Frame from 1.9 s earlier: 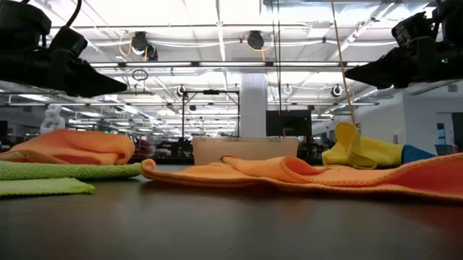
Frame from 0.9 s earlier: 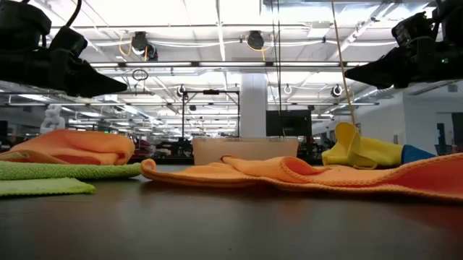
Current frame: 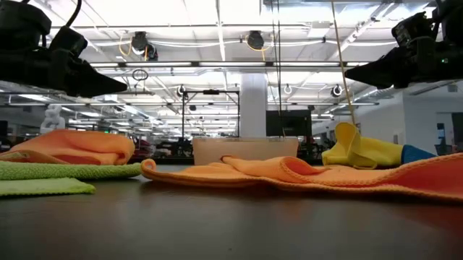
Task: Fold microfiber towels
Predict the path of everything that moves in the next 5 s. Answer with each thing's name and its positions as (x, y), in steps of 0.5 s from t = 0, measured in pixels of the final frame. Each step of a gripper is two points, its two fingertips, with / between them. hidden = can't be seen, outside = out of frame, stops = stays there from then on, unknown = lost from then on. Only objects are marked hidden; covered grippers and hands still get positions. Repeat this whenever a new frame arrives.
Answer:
right gripper: (344, 74)/(347, 76) (344, 74)/(347, 76) (344, 74)/(347, 76) (344, 74)/(347, 76) (344, 74)/(347, 76) (344, 74)/(347, 76) (344, 74)/(347, 76) (344, 68)/(346, 70) (344, 46)/(346, 48) (336, 65)/(339, 67) (332, 102)/(334, 103)

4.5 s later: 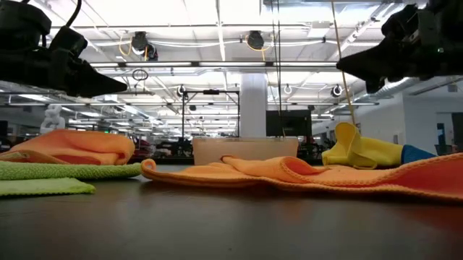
orange microfiber towel: (304, 176) (304, 176) (304, 176) (304, 176) (303, 176) (303, 175) (303, 175) (303, 174) (303, 173) (304, 168) (304, 159)
left gripper: (128, 87)/(126, 89) (128, 87)/(126, 89) (128, 87)/(126, 89) (128, 87)/(126, 89) (128, 87)/(126, 89) (128, 87)/(126, 89) (128, 81)/(126, 84) (134, 71)/(133, 74) (171, 79)/(170, 82) (215, 110)/(213, 112) (231, 134)/(229, 127)
right gripper: (336, 65)/(339, 67) (332, 102)/(334, 103) (331, 139)/(333, 140) (339, 163)/(338, 161) (340, 168)/(338, 166) (340, 169)/(338, 167) (340, 169)/(338, 168) (337, 167)/(335, 165) (331, 160)/(329, 156) (323, 136)/(321, 133) (329, 96)/(327, 92)

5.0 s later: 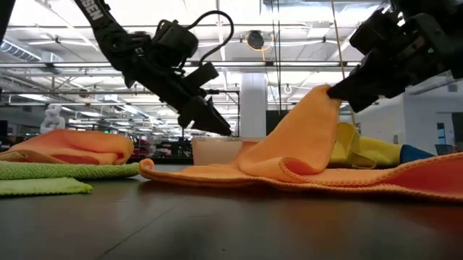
orange microfiber towel: (304, 159) (304, 160) (304, 160) (304, 160) (304, 160) (304, 160) (304, 160) (304, 160) (298, 148) (292, 116) (279, 93)
left gripper: (231, 134)/(229, 127) (247, 131)/(245, 123) (260, 143)/(260, 132) (256, 144)/(257, 134) (252, 144)/(254, 137) (249, 148)/(251, 141) (247, 157)/(250, 150) (247, 155)/(250, 151) (241, 105)/(243, 101) outside outside
right gripper: (329, 96)/(327, 92) (331, 101)/(328, 97) (331, 102)/(328, 98) (330, 101)/(328, 98) (330, 101)/(328, 97) (330, 100)/(328, 96) (329, 100)/(327, 95) (329, 100)/(327, 95) (336, 67)/(335, 63) outside outside

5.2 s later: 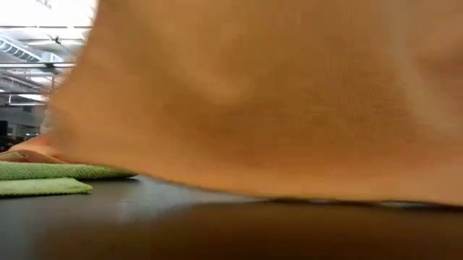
orange microfiber towel: (271, 90) (275, 117) (278, 144) (277, 144) (281, 146) (286, 149) (292, 149) (295, 151) (286, 169) (283, 177) (282, 178)
left gripper: outside outside (190, 86)/(192, 83) (181, 81)/(184, 79) (163, 85)/(167, 80) (147, 113)/(151, 106) (135, 124)/(139, 115) (125, 123)/(131, 115) (117, 123)/(131, 120) (161, 108)/(169, 104) (213, 106)/(216, 102)
right gripper: outside outside (333, 77)/(331, 73) (344, 73)/(341, 69) (373, 86)/(369, 80) (407, 90)/(402, 83) (439, 82)/(434, 75) (462, 80)/(453, 67) (460, 131)/(418, 88) (401, 143)/(383, 102) (363, 166)/(358, 156)

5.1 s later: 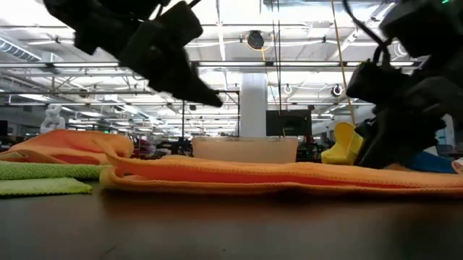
orange microfiber towel: (282, 178) (290, 177) (291, 177) (291, 177) (293, 175) (301, 164) (308, 152) (305, 148) (298, 147) (292, 146) (283, 144)
left gripper: (220, 106)/(222, 103) (240, 87)/(242, 82) (268, 104)/(270, 99) (298, 122)/(300, 117) (305, 127)/(307, 119) (308, 106)/(306, 111) (312, 85)/(305, 102) (312, 82)/(301, 98) (306, 87)/(298, 97) (300, 92)/(294, 96) (293, 93)/(290, 94)
right gripper: (360, 170)/(354, 165) (343, 143)/(340, 140) (361, 159)/(357, 156) (376, 168)/(371, 164) (373, 167)/(368, 162) (346, 133)/(342, 129) (319, 98)/(316, 95) (314, 87)/(312, 83) (315, 84)/(313, 79) (316, 83)/(315, 76) (325, 93)/(323, 86)

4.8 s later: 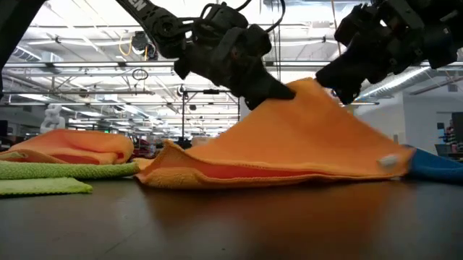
orange microfiber towel: (287, 145) (276, 141) (266, 138) (266, 136) (265, 134) (265, 134) (265, 134) (272, 138) (290, 139) (298, 139) (287, 145)
left gripper: (295, 95)/(292, 95) (289, 90)/(286, 90) (284, 84)/(281, 85) (284, 80)/(281, 81) (283, 78)/(280, 79) (283, 78)/(280, 79) (282, 78)/(280, 79) (280, 88)/(278, 89) (283, 98)/(281, 97) (282, 102)/(280, 101) (272, 115)/(270, 115)
right gripper: (318, 82)/(316, 74) (340, 115)/(338, 110) (358, 141)/(355, 138) (353, 135)/(355, 135) (351, 133)/(355, 135) (350, 139)/(358, 144) (343, 145)/(353, 151) (347, 139)/(352, 141) (361, 116)/(364, 117) (366, 107)/(369, 106) (342, 114)/(345, 115)

